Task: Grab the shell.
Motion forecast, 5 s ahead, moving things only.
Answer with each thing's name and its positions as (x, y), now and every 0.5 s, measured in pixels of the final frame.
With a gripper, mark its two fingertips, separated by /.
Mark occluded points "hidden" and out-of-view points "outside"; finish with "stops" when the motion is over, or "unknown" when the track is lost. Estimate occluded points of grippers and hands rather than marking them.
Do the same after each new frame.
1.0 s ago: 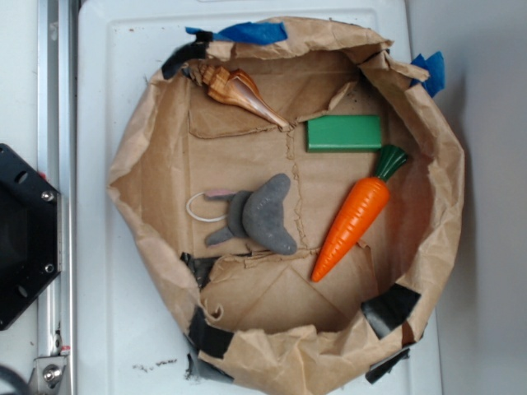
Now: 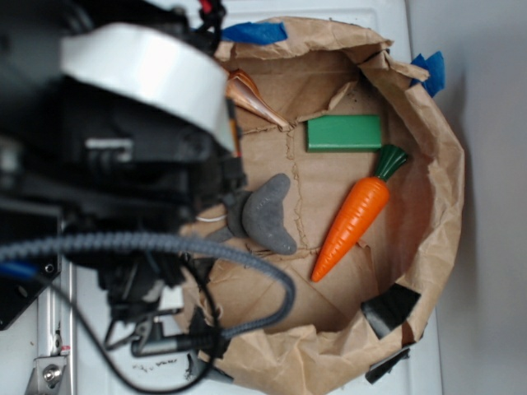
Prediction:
robot's right gripper: (156, 143)/(168, 262) (221, 102)/(194, 208) (288, 95)/(246, 180) (281, 121)/(234, 187) (269, 98)/(226, 163) (270, 98)/(226, 162) (269, 79)/(227, 138) (256, 81)/(212, 137) (260, 75)/(218, 131) (251, 81)/(213, 133) (243, 88)/(211, 134)

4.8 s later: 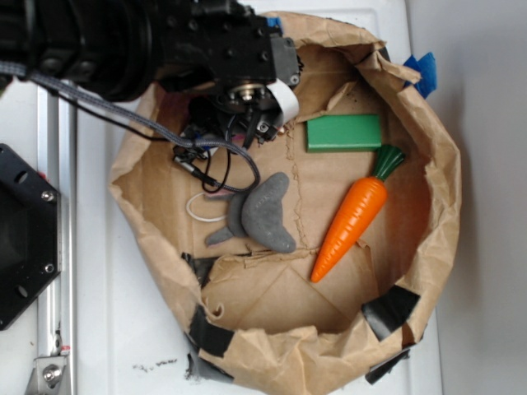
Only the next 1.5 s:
brown spiral seashell: (228, 91) (223, 93) (241, 89) hidden
robot's right gripper: (246, 87)/(213, 132) (239, 92)/(207, 140) (259, 93)/(230, 153) (276, 134)/(267, 205)

